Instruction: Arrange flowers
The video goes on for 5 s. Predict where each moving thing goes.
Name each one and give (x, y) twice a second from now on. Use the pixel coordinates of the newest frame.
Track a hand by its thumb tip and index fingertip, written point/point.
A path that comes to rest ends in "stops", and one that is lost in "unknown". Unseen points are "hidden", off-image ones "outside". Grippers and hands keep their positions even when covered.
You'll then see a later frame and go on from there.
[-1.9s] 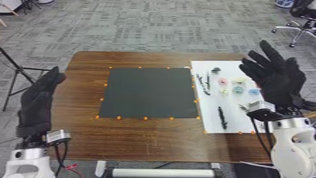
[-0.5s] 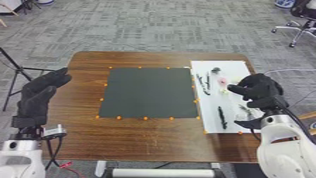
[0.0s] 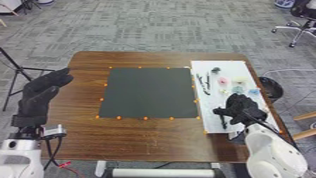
single dark green sprig: (222, 118) (222, 118) (222, 119) (218, 119) (212, 111) (206, 103) (172, 95) (143, 94) (129, 100) (126, 105) (123, 108)
left hand: (57, 88)/(73, 77) (60, 89)/(75, 78) (62, 89)/(77, 79) (61, 89)/(76, 78) (55, 86)/(71, 77) (49, 84)/(65, 76) (44, 83)/(57, 75) (45, 83)/(56, 74) (55, 82)/(65, 73) (64, 80)/(75, 71) (68, 79)/(79, 70)
right hand: (214, 111)/(227, 103) (219, 120)/(231, 111) (215, 123)/(221, 114) (216, 122)/(219, 116) (209, 113)/(213, 108) (203, 104)/(207, 99) (169, 97)/(172, 92) (140, 94)/(143, 90) (127, 100)/(129, 95) (124, 106)/(127, 102) (121, 106)/(126, 101)

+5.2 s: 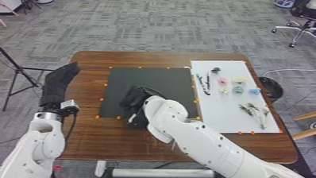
branching leafy green sprig: (256, 115) (256, 115) (256, 115) (256, 115) (256, 115) (256, 115) (256, 115) (250, 111) (240, 105) (230, 98) (199, 97)
left hand: (69, 78)/(80, 69) (66, 81)/(77, 72) (66, 81)/(76, 72) (65, 81)/(76, 72) (56, 81)/(68, 72) (39, 81)/(51, 72) (42, 84)/(55, 76) (44, 85)/(59, 78) (45, 86)/(59, 78) stops
right hand: (120, 104)/(125, 99) (113, 100)/(124, 93) (112, 102)/(124, 94) (112, 97)/(124, 89) (133, 85)/(141, 75) (219, 57)/(224, 49) (247, 91)/(258, 84) (243, 106)/(253, 100) (235, 100)/(243, 96) (226, 94)/(233, 91) (197, 94)/(203, 92)

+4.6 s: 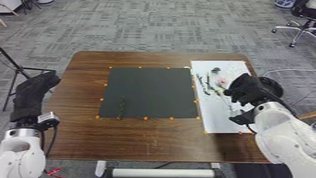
branching leafy green sprig: (228, 97) (192, 98) (157, 98) (148, 102) (144, 102) stops
left hand: (45, 87)/(60, 79) (47, 87)/(62, 79) (49, 87)/(64, 80) (51, 87)/(65, 79) (54, 87)/(68, 79) stops
right hand: (225, 92)/(231, 90) (191, 94)/(196, 92) (156, 96)/(161, 94) (147, 100)/(151, 97) (141, 99)/(146, 95) (137, 93)/(145, 92) (143, 88)/(149, 93) (150, 93)/(155, 102) (146, 101)/(151, 110) (146, 99)/(151, 110) (162, 87)/(168, 90)

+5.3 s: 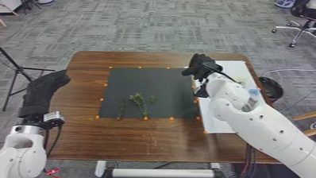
forked dark green sprig: (204, 84) (204, 84) (204, 84) (208, 85) (204, 85) (191, 84) (172, 97) (169, 100) (166, 102) stops
right hand: (183, 73)/(191, 64) (194, 78)/(202, 67) (198, 89)/(206, 79) (205, 89)/(206, 82) (202, 86)/(203, 81) (189, 83)/(192, 79) (172, 94)/(174, 90) (168, 98)/(170, 94) (164, 101)/(167, 96) (158, 97)/(165, 93) (158, 87)/(165, 93)

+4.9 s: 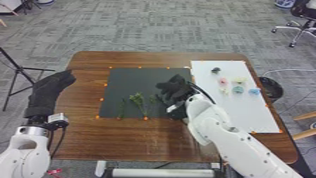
small cream white flower: (224, 91) (224, 91) (224, 91) (224, 91) hidden hidden hidden hidden hidden hidden (167, 81)
left hand: (61, 87)/(76, 79) (61, 87)/(76, 79) (61, 87)/(75, 79) (61, 87)/(75, 79) (61, 87)/(75, 78) (61, 87)/(75, 78) (60, 87)/(74, 79) (59, 87)/(73, 79) (53, 89)/(66, 81) (43, 93)/(56, 84) (34, 96)/(45, 87)
right hand: (156, 86)/(163, 91) (167, 93)/(173, 101) (172, 99)/(178, 108) (174, 98)/(181, 104) (186, 92)/(194, 91) (197, 88)/(205, 81) (206, 91)/(212, 84) (214, 95)/(219, 88) (208, 93)/(210, 87) (191, 89)/(192, 82) (174, 84)/(174, 78)

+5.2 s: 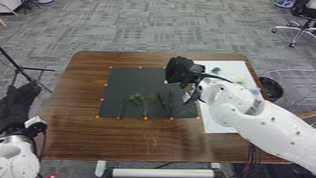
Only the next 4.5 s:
small cream white flower: (167, 81) (125, 89) (103, 103) (102, 107) (100, 105) (100, 106) (100, 106) (101, 106) (105, 102) (109, 99)
left hand: (30, 98)/(41, 89) (40, 98)/(50, 88) (41, 96)/(52, 87) (44, 94)/(54, 85) (45, 93)/(56, 84) stops
right hand: (167, 82)/(167, 77) (126, 90)/(123, 84) (103, 103)/(99, 97) (104, 107)/(100, 102) (104, 109)/(102, 101) (100, 107)/(101, 100) (100, 115)/(98, 104) (100, 118)/(94, 106) (104, 117)/(101, 104) (108, 115)/(107, 101)

